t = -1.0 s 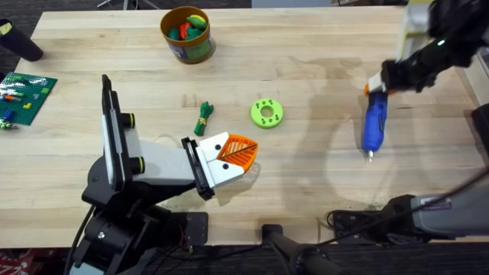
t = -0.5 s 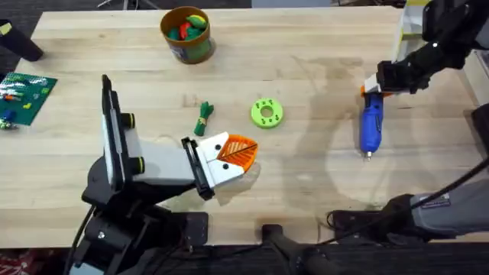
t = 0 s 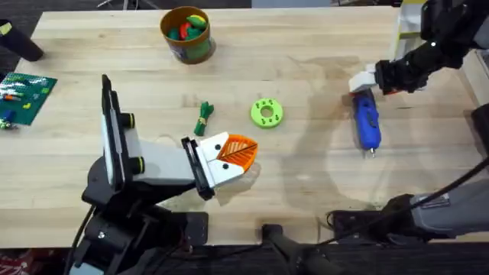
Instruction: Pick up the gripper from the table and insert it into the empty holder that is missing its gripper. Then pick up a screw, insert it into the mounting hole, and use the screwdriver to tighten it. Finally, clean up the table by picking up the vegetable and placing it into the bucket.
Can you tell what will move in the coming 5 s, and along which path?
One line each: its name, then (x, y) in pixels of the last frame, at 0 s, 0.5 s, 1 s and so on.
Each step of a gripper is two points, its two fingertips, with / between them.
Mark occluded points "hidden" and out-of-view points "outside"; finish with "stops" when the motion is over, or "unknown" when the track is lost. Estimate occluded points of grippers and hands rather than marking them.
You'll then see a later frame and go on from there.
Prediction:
blue electric screwdriver: (367, 119) (368, 118) (368, 117) (368, 117) (368, 117) (368, 117) (368, 117) (367, 117) (367, 118) (378, 77) (404, 22)
robot's right gripper: (357, 92)/(384, 92) (356, 94)/(388, 93) (370, 74)/(410, 66) (360, 89)/(396, 81) (350, 102)/(384, 93) (346, 110)/(378, 103) (346, 110)/(376, 103) (360, 104)/(362, 103) (360, 105)/(361, 105) (367, 72)/(368, 72) outside

